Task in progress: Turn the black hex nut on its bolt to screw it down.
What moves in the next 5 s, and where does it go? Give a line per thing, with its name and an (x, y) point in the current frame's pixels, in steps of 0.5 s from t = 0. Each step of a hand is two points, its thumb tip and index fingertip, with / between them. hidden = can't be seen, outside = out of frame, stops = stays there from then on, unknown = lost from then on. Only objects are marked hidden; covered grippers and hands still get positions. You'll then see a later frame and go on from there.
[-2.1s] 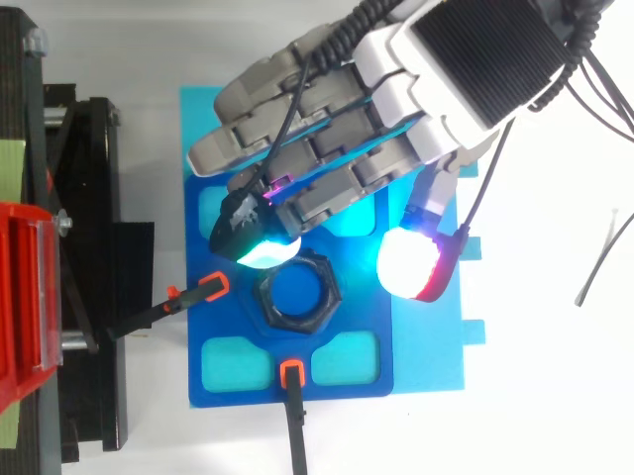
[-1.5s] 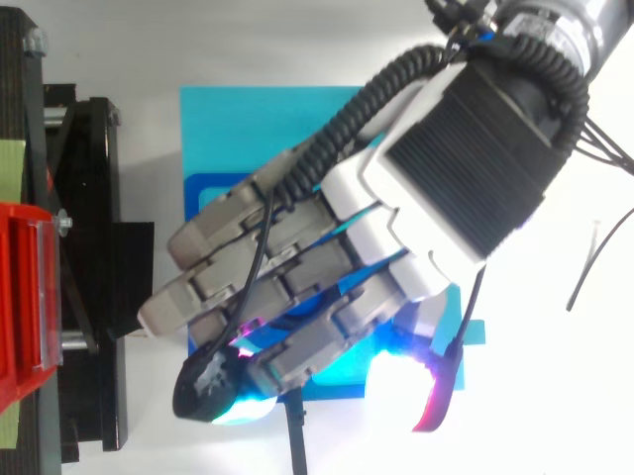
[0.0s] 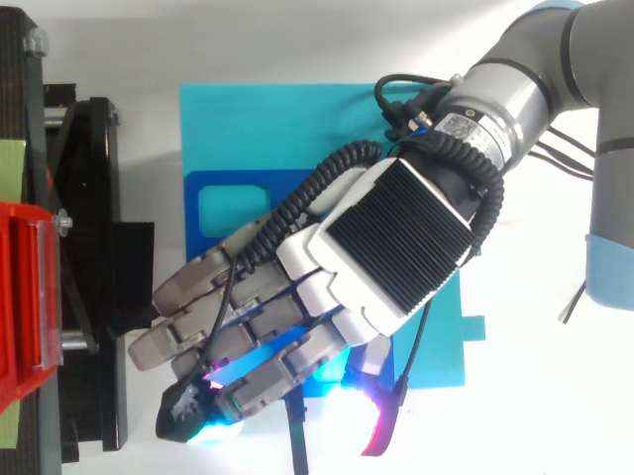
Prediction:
five-fingered robot hand: (347, 435)/(208, 429) (351, 416)/(213, 412) (356, 384)/(221, 380) (357, 354)/(232, 348) (356, 354)/(242, 348) (357, 346)/(242, 341) (367, 324)/(237, 315) (389, 305)/(238, 287) (405, 303)/(237, 282) (388, 361)/(229, 355) (362, 374)/(224, 365)

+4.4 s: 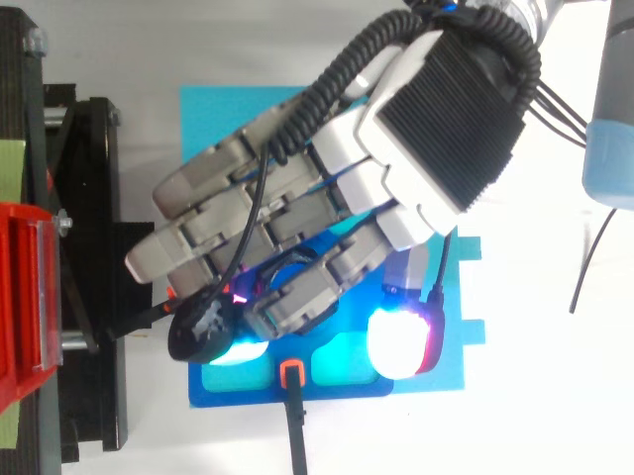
five-fingered robot hand: (395, 357)/(231, 351) (361, 378)/(222, 370) (366, 357)/(230, 345) (370, 341)/(229, 329) (375, 313)/(235, 300) (387, 275)/(250, 257) (403, 314)/(258, 308) (407, 355)/(251, 350) (400, 351)/(238, 328) (405, 317)/(240, 262) (344, 347)/(192, 275)

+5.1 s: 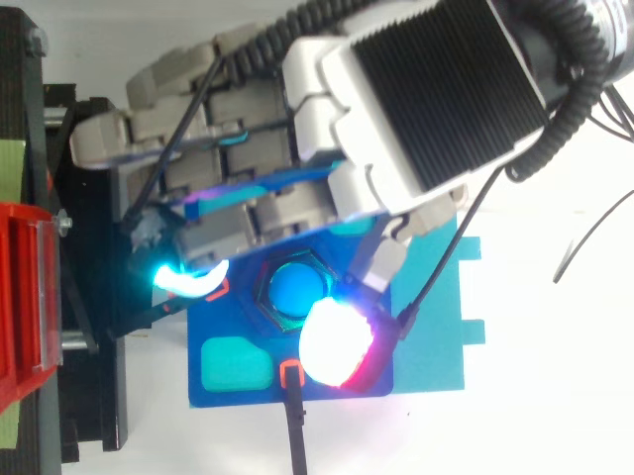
five-fingered robot hand: (329, 356)/(179, 281) (317, 427)/(171, 359) (305, 432)/(178, 371) (314, 437)/(188, 378) (334, 448)/(207, 397) (342, 432)/(215, 385) (347, 407)/(220, 360) (351, 381)/(223, 332) (362, 347)/(231, 301) (373, 322)/(239, 280) (385, 330)/(248, 293)

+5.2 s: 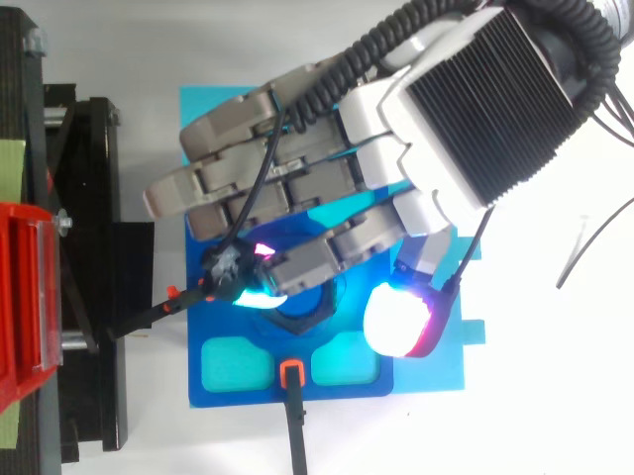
five-fingered robot hand: (390, 333)/(252, 298) (353, 348)/(229, 338) (333, 345)/(201, 308) (335, 349)/(190, 294) (347, 361)/(194, 306) (359, 363)/(208, 313) (360, 367)/(213, 315) (357, 387)/(207, 336) (352, 410)/(199, 362) (354, 406)/(210, 360) (356, 395)/(213, 349)

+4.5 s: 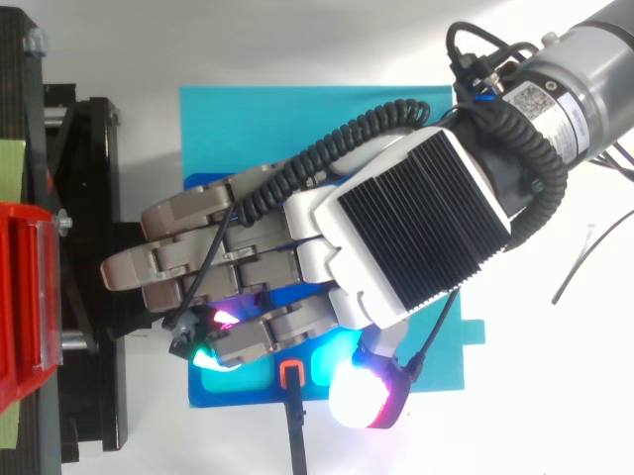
five-fingered robot hand: (354, 406)/(210, 360) (356, 395)/(213, 349) (363, 366)/(221, 319) (376, 327)/(235, 279) (374, 354)/(230, 315) (362, 424)/(211, 400) (352, 422)/(208, 407) (343, 374)/(215, 362) (347, 366)/(220, 359) (355, 377)/(224, 370) (353, 379)/(227, 373)

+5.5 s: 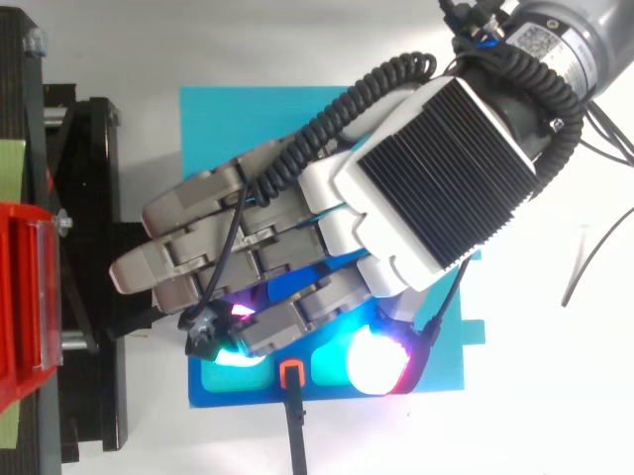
five-fingered robot hand: (373, 372)/(233, 356) (361, 351)/(222, 333) (349, 335)/(209, 311) (342, 347)/(200, 308) (347, 350)/(210, 315) (346, 344)/(216, 316) (343, 339)/(216, 316) (343, 337)/(216, 315) (369, 342)/(231, 312) (433, 361)/(270, 306) (497, 380)/(309, 300)

